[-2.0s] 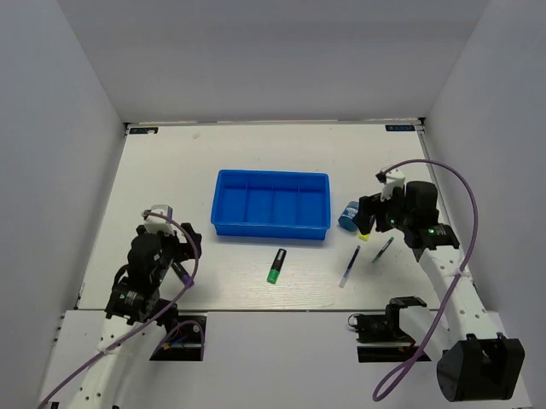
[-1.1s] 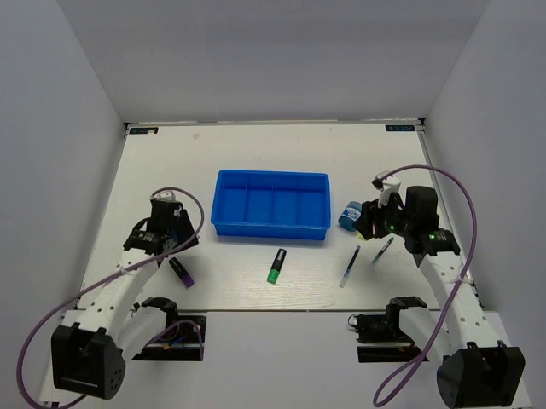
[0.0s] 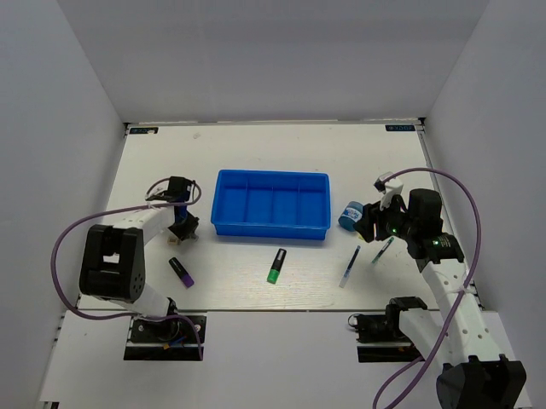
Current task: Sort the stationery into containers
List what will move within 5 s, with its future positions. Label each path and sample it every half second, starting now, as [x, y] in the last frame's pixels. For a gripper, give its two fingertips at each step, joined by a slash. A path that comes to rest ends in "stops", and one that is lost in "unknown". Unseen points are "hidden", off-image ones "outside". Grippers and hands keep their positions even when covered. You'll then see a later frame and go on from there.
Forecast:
grey rectangular eraser: [194, 235] [189, 217] [235, 197] [227, 193] [225, 193] [225, 193] [225, 193] [225, 193] hidden hidden [225, 193]
small beige eraser: [173, 241] [173, 241] [173, 241] [173, 241] [173, 241] [173, 241] [173, 240] hidden hidden [230, 209] [231, 209]
robot's left gripper: [187, 236]/[191, 232] [185, 218]/[188, 216] [225, 192]/[233, 189] [211, 189]/[212, 189] [163, 234]/[173, 222] [170, 244]/[180, 233] [170, 246]/[178, 237] [174, 241]/[178, 237] [219, 189]/[224, 187] [224, 196]/[236, 193] [182, 229]/[200, 223]
robot's right gripper: [354, 224]/[368, 217] [359, 222]/[364, 219] [355, 225]/[367, 219] [355, 226]/[369, 218] [355, 225]/[369, 218] [356, 226]/[370, 219] [356, 226]/[371, 219] [356, 226]/[371, 219] [356, 226]/[372, 218] [358, 209]/[378, 207] [352, 220]/[369, 206]

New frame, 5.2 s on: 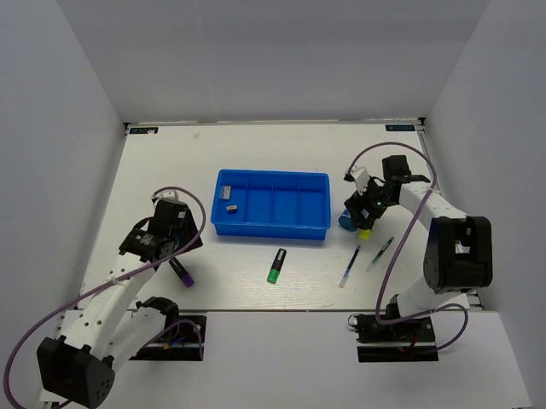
blue jar: [352, 216] [355, 215] [346, 198] [296, 175] [259, 193] [259, 201] stops
purple highlighter: [181, 272] [181, 272] [181, 272] [181, 272] [181, 272] [181, 272] [181, 272] [182, 271] [185, 267] [216, 240] [277, 195]
robot's left gripper: [178, 247]/[197, 240] [175, 256]/[194, 250] [172, 263]/[188, 255] [175, 266]/[190, 257] [177, 268]/[192, 258] [180, 272]/[194, 262] [175, 277]/[188, 267] [175, 279]/[188, 271] [181, 276]/[187, 271] [208, 225]/[215, 222] [278, 192]/[285, 192]
robot's right gripper: [352, 225]/[366, 208] [349, 224]/[358, 210] [362, 202]/[375, 185] [288, 188]/[289, 169] [264, 203]/[262, 185] [263, 206]/[262, 188] [263, 203]/[263, 181] [285, 204]/[289, 180] [309, 225]/[316, 200] [327, 229]/[327, 229] [344, 229]/[354, 221]

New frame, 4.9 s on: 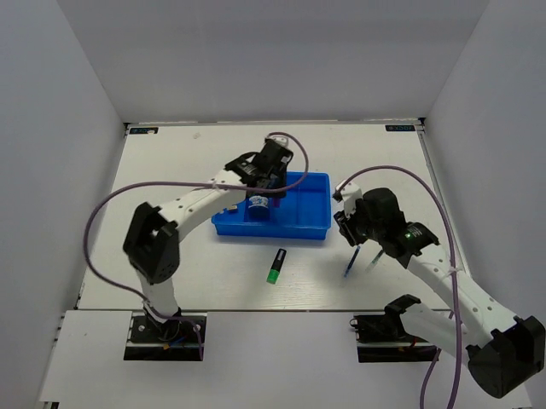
purple highlighter: [276, 193] [282, 208] stops
yellow highlighter: hidden [368, 226] [368, 226] [368, 226] [370, 226] [372, 226] [337, 193] [292, 189] [288, 205] [291, 209] [291, 209]
robot's left gripper: [273, 192]/[281, 192] [277, 199]/[294, 201] [281, 205]/[285, 206] [257, 251]/[272, 261] [259, 250]/[275, 260] [261, 252]/[276, 263] [266, 258]/[282, 270] [268, 260]/[284, 271] [270, 261]/[283, 269] [276, 262]/[283, 266] [290, 249]/[297, 253]
robot's right gripper: [341, 230]/[349, 223] [363, 219]/[382, 213] [367, 217]/[376, 217] [369, 224]/[379, 225] [366, 226]/[375, 228] [368, 226]/[375, 228] [335, 192]/[341, 192] [283, 189]/[288, 189] [279, 200]/[295, 198] [304, 178]/[321, 176] [355, 203]/[374, 200]

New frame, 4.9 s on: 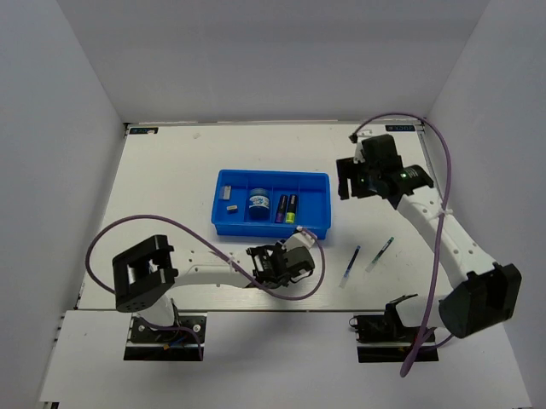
green pen: [381, 254] [381, 254] [381, 254] [381, 254] [381, 254] [381, 254] [380, 253] [375, 240] [356, 220] [329, 195] [316, 196]
robot's left gripper: [279, 264]/[285, 269] [282, 193]/[290, 195] [278, 202]/[286, 203] [284, 197]/[290, 197] [265, 249]/[284, 261] [220, 262]/[241, 272] [214, 268]/[236, 276] [217, 272]/[239, 279] [227, 271]/[248, 278] [234, 271]/[255, 279] [245, 265]/[267, 274]
robot's right gripper: [340, 191]/[363, 186] [364, 228]/[386, 226] [370, 230]/[389, 229] [369, 244]/[379, 243] [378, 261]/[382, 248] [383, 251]/[379, 237] [383, 257]/[379, 247] [381, 254]/[381, 254] [348, 191]/[348, 191] [319, 188]/[319, 188] [310, 196]/[320, 197]

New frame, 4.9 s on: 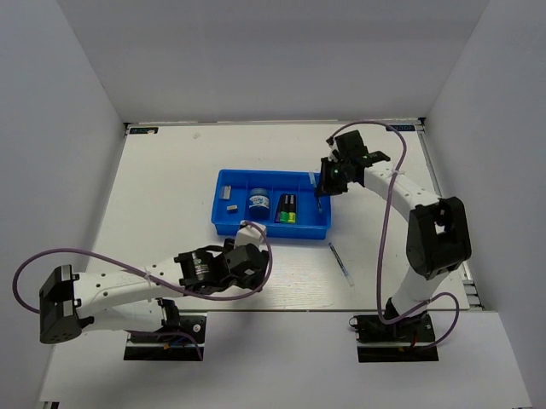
green pen: [316, 193] [317, 204] [318, 209] stops
blue pen: [340, 263] [340, 263] [340, 263] [340, 263] [342, 262] [345, 259] [348, 258] [349, 241] [334, 213] [317, 200] [308, 205]
robot's left gripper: [242, 268]/[263, 276] [249, 262]/[271, 271] [238, 262]/[259, 270] [231, 266]/[252, 273] [227, 265]/[249, 272] [222, 265]/[244, 272] [220, 265]/[241, 272] [219, 265]/[241, 272] [219, 264]/[241, 271] [215, 263]/[237, 270] [214, 262]/[235, 268]
robot's right gripper: [315, 194]/[318, 194] [321, 192]/[321, 192] [341, 261]/[347, 258] [336, 260]/[345, 256] [338, 255]/[345, 252] [341, 249]/[342, 248] [342, 249]/[342, 249] [349, 242]/[349, 242] [326, 194]/[326, 194] [314, 187]/[314, 187] [308, 184]/[317, 184]

